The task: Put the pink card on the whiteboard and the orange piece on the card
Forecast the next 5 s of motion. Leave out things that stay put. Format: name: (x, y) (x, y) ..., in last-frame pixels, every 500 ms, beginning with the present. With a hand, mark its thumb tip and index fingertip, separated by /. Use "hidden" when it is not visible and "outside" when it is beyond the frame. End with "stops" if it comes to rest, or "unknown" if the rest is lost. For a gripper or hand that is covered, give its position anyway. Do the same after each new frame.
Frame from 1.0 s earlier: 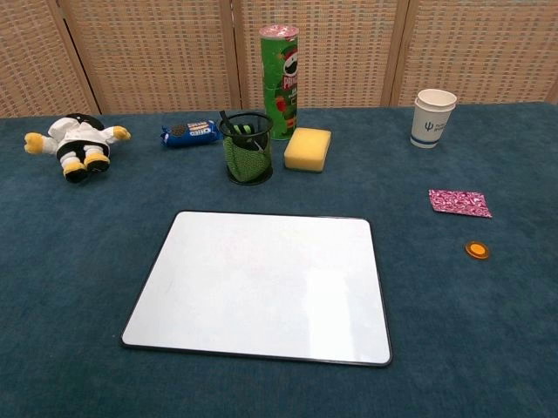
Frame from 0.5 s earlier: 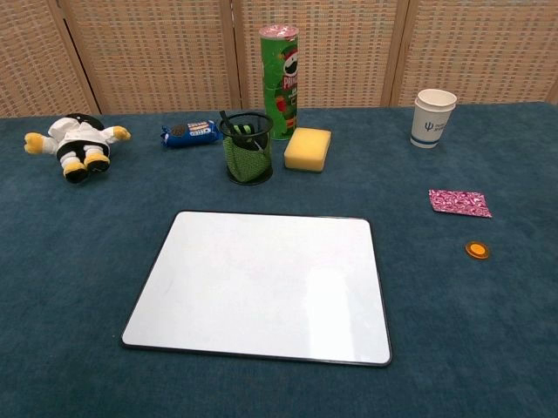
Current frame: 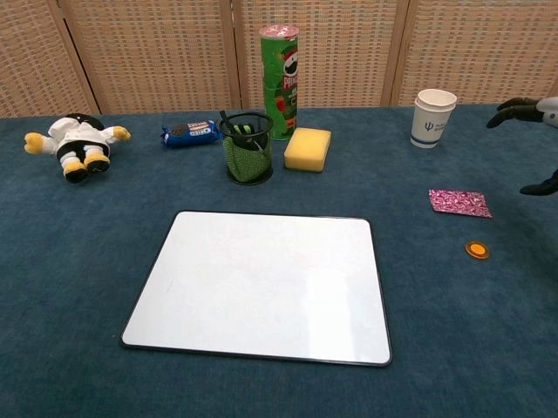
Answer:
pink patterned card: (459, 203) (459, 203) (459, 203) (460, 204) (458, 206) (435, 201) (367, 201) (322, 246) (314, 273) stops
robot hand: (522, 191)/(488, 125) (480, 218)/(459, 164) (467, 214)/(454, 176) (466, 220)/(456, 185) (465, 219)/(460, 192) (444, 215)/(442, 190) (378, 217)/(373, 188) (335, 253)/(323, 212) (367, 245)/(333, 183) (430, 242)/(402, 202) (455, 261)/(435, 229)

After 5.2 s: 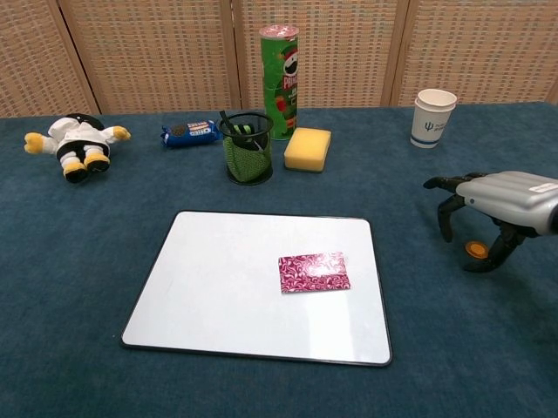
round orange piece: (477, 250) (477, 250) (477, 250) (477, 250) (476, 249) (428, 239) (371, 234) (332, 254) (321, 266) (319, 280) (319, 280)
robot hand: (465, 268)/(448, 239) (480, 260)/(462, 233) (487, 261)/(469, 234) (487, 263)/(472, 240) (485, 259)/(473, 239) (436, 249)/(424, 229) (379, 245)/(368, 224) (341, 266)/(331, 244) (329, 277)/(318, 252) (328, 283)/(313, 248) (331, 258)/(314, 221)

